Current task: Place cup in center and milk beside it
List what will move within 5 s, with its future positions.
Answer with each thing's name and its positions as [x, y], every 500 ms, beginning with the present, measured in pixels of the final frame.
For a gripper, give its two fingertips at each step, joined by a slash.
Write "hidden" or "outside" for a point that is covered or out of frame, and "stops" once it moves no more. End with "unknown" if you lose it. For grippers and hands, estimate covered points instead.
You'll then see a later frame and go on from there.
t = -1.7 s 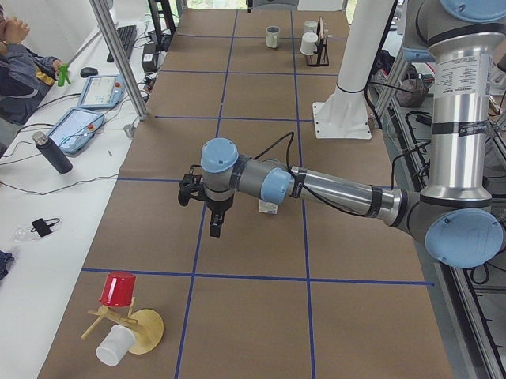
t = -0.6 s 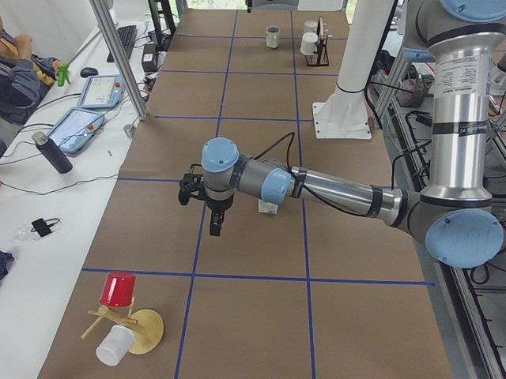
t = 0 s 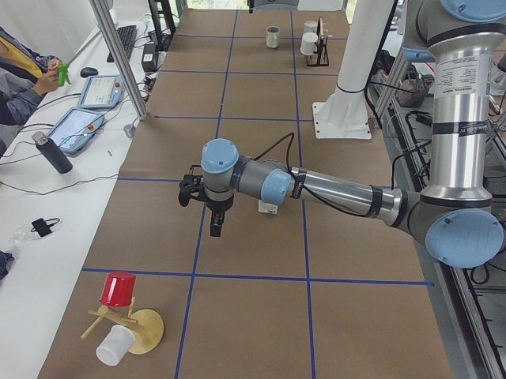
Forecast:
white mug: [273, 37] [273, 37] [273, 37] [273, 37] [272, 37] [270, 36] [265, 44] [256, 62] [246, 81] [241, 92] [236, 102]
right gripper (far arm): [251, 13]/[251, 12] [262, 19]/[262, 17] [269, 24]/[269, 22] [269, 28]/[269, 26] [269, 30]/[269, 27] [268, 29]/[268, 27] [263, 37]/[263, 35] [254, 56]/[254, 53] [246, 74]/[246, 72] [241, 84]/[241, 82] [236, 94]/[236, 91]

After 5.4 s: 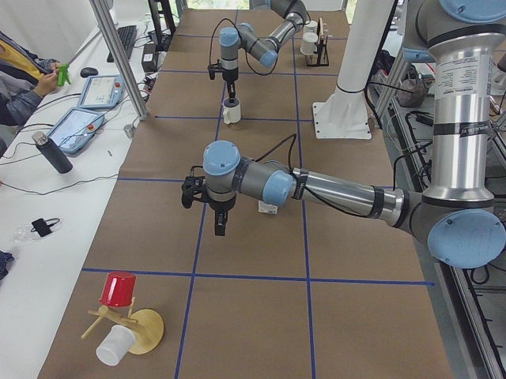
left gripper (near arm): [220, 235]/[221, 231] [228, 217]/[229, 213] [236, 199]/[238, 195] [245, 181]/[246, 177] [252, 181]/[254, 177] [260, 182]/[262, 178] [261, 184]/[262, 180] stops
right gripper (far arm): [232, 103]/[232, 99] [233, 79]/[233, 76] [235, 56]/[235, 53] [236, 32]/[236, 30] [238, 29]/[238, 27] stops

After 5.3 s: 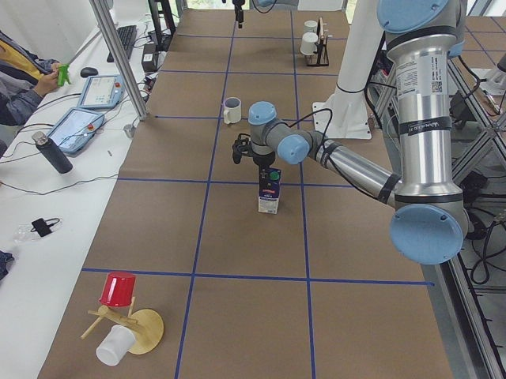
blue and white milk carton: [270, 191] [257, 175] [243, 159] [229, 142] [211, 122] [204, 113] [208, 112] stops
left gripper (near arm): [264, 186]/[265, 182] [251, 169]/[252, 165] [238, 153]/[239, 149] [224, 135]/[225, 131] [204, 114]/[206, 111] [198, 105]/[199, 102] [202, 105]/[203, 101] [206, 105]/[206, 101] [207, 111]/[208, 108] [209, 117]/[210, 114] [213, 151]/[214, 147]
right gripper (far arm): [240, 28]/[240, 26] [241, 24]/[241, 22] [242, 20]/[242, 18] [243, 17]/[243, 15] [244, 16]/[244, 13] stops

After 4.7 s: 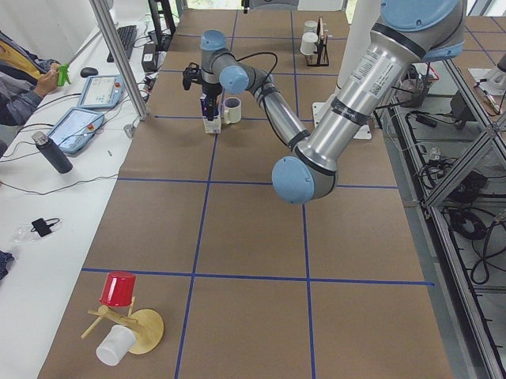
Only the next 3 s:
left gripper (near arm): [210, 120]/[211, 117] [215, 175]/[217, 171] [220, 215]/[222, 211] [223, 226]/[225, 221] [227, 236]/[228, 232] [229, 244]/[229, 239] [227, 243]/[228, 238]

